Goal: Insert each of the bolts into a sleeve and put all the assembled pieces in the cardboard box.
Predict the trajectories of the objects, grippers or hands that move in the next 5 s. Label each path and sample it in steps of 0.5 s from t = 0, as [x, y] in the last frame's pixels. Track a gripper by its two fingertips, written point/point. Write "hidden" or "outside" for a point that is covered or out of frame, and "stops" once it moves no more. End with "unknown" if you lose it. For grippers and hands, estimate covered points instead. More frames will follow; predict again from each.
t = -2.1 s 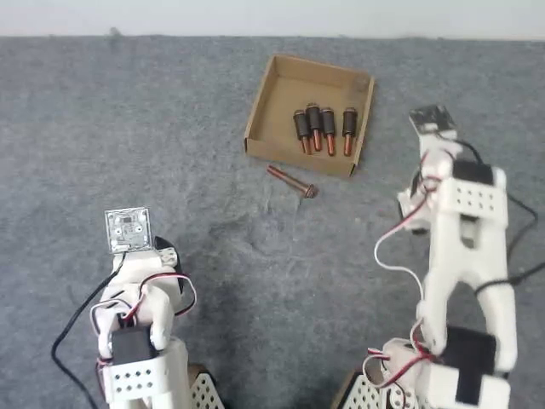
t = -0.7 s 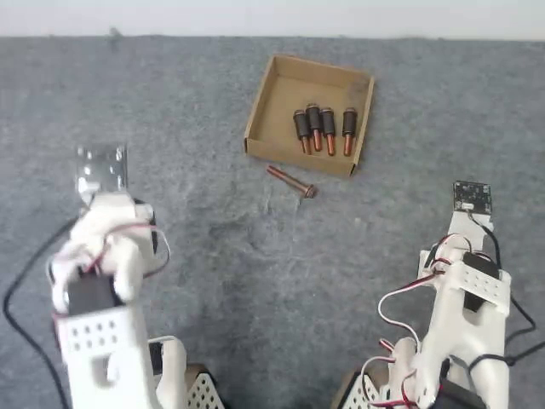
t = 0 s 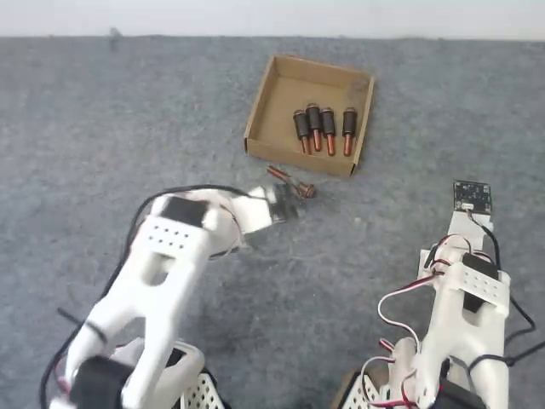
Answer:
copper flange bolt: [293, 182] [293, 182] [293, 182] hidden hidden hidden hidden [257, 205] [259, 210] [261, 214] [265, 221]
left gripper: [227, 223]/[233, 242] [261, 186]/[265, 206] [282, 176]/[283, 196] [298, 176]/[297, 192] [303, 179]/[302, 191] [292, 183]/[294, 191] [275, 187]/[281, 193] [262, 192]/[271, 196] [265, 196]/[274, 201] [267, 200]/[276, 206] [271, 206]/[279, 213]

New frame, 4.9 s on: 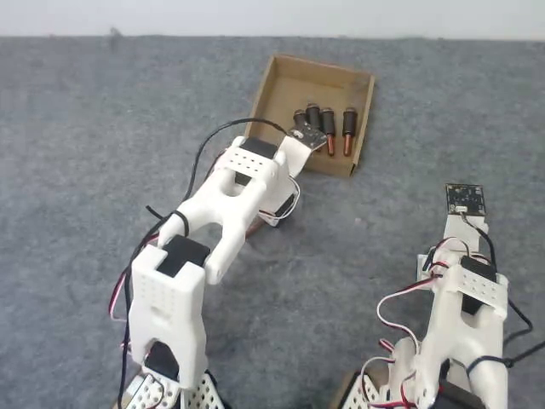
copper flange bolt: [263, 218] [257, 223] [235, 228] [177, 253] [149, 264] stops
black sleeve: hidden hidden hidden hidden hidden hidden [309, 162] [287, 165] [270, 209] [268, 231] [272, 229]
left gripper: [269, 204]/[278, 210] [262, 208]/[270, 214] [235, 214]/[245, 217] [170, 239]/[181, 238] [139, 251]/[151, 248] stops
right gripper: [429, 269]/[443, 270] [429, 269]/[443, 270] [430, 268]/[444, 269] [399, 248]/[414, 245] [353, 203]/[367, 197] [323, 179]/[340, 171] [299, 161]/[318, 153] [278, 164]/[296, 158] [260, 209]/[277, 201] [257, 232]/[274, 222] [261, 230]/[279, 221]

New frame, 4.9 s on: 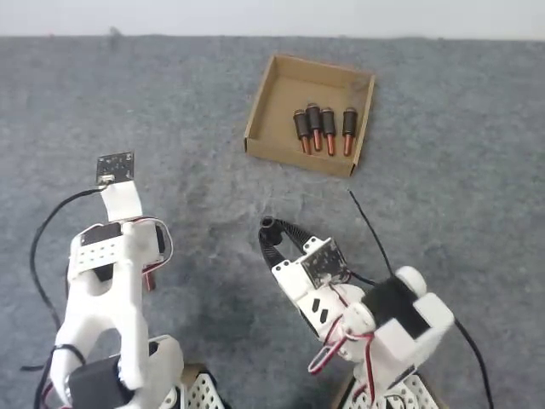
copper flange bolt: [145, 266] [150, 260] hidden [203, 176] [241, 183] [246, 185] [251, 187] [254, 187] [250, 185] [247, 189] [250, 197]
left gripper: [135, 252]/[146, 250] [141, 246]/[152, 244] [145, 215]/[157, 210] [184, 170]/[200, 163] [223, 173]/[241, 168] [230, 175]/[246, 169] [236, 176]/[251, 170] [240, 176]/[255, 170] [236, 173]/[251, 168] [231, 177]/[246, 172] [235, 185]/[250, 179]

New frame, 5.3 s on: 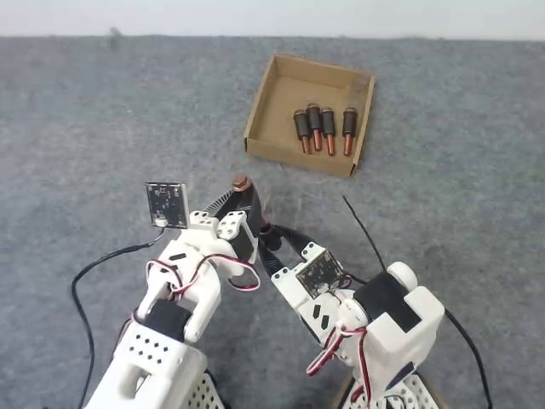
copper flange bolt: [252, 201] [253, 205] [263, 222] [269, 229] [273, 233] [276, 230] [279, 228] [284, 224] [293, 215] [321, 193] [346, 128]
black sleeve: [270, 236] [272, 237] [272, 236] [272, 234] [273, 232] [276, 229] [279, 227] [283, 224] [292, 214] [321, 194] [346, 129]
left gripper: [237, 189]/[252, 183] [238, 194]/[253, 188] [249, 212]/[263, 209] [254, 217]/[271, 218] [258, 220]/[277, 223] [255, 217]/[280, 217] [242, 206]/[275, 202] [194, 203]/[228, 193] [150, 223]/[177, 213] [146, 245]/[157, 237] [147, 248]/[158, 242]
right gripper: [259, 239]/[277, 227] [261, 240]/[279, 227] [262, 239]/[280, 226] [263, 236]/[281, 223] [263, 234]/[282, 221] [265, 231]/[284, 218] [267, 229]/[285, 215] [271, 224]/[289, 212] [280, 214]/[298, 202] [309, 191]/[330, 182] [333, 124]/[357, 118]

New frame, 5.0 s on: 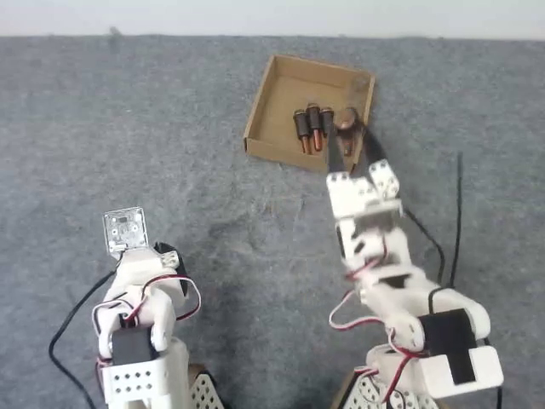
copper flange bolt: [346, 128] [362, 85] hidden hidden [337, 133] stops
black sleeve: [346, 129] [362, 84] hidden hidden [338, 126] stops
copper bolt with black sleeve: [315, 125] [315, 125] [315, 125] [315, 125] [308, 127] stops
right gripper: [333, 124]/[357, 118] [353, 82]/[374, 78] [346, 90]/[362, 86] [339, 110]/[355, 107] [333, 120]/[349, 117] [334, 121]/[354, 117] [357, 128]/[377, 125] [384, 136]/[404, 135] [412, 145]/[432, 145] [407, 206]/[425, 205] [400, 246]/[417, 244]

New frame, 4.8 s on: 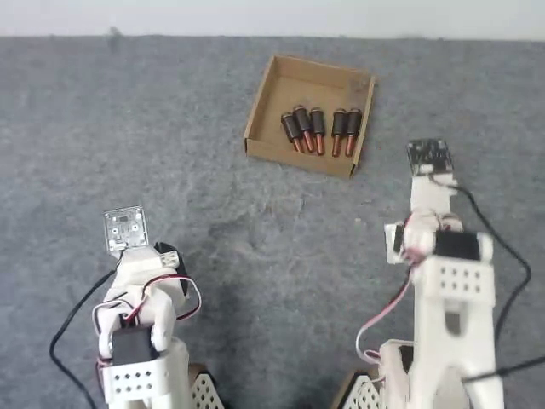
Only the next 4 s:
left gripper: [147, 248]/[158, 242] [147, 248]/[158, 242] [147, 248]/[158, 242] [147, 248]/[158, 242] [147, 248]/[158, 242] [147, 248]/[158, 242] [149, 250]/[160, 247] [153, 270]/[163, 268] [153, 274]/[163, 273]
right gripper: [404, 243]/[422, 241] [396, 238]/[412, 237] [398, 227]/[411, 227] [406, 232]/[419, 232] [408, 219]/[418, 221] [396, 235]/[406, 237] [389, 257]/[399, 257] [389, 287]/[398, 287] [389, 294]/[399, 293]

